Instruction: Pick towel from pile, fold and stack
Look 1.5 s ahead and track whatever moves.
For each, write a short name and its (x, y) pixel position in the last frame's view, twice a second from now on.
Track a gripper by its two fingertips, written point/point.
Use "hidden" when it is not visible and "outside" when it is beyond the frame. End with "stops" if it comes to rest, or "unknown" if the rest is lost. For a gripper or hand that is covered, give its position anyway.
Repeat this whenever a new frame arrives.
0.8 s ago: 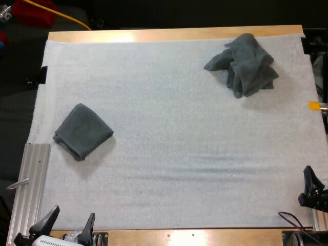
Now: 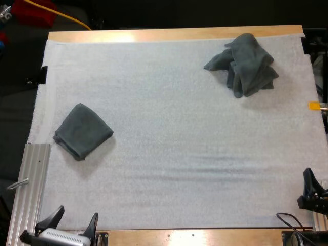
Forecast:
robot's left gripper: (64, 213)/(94, 217) (74, 185)/(102, 190) (78, 180)/(105, 184) (78, 180)/(105, 184)
robot's right gripper: (308, 174)/outside (298, 174)/outside (297, 178)/outside (297, 178)/outside

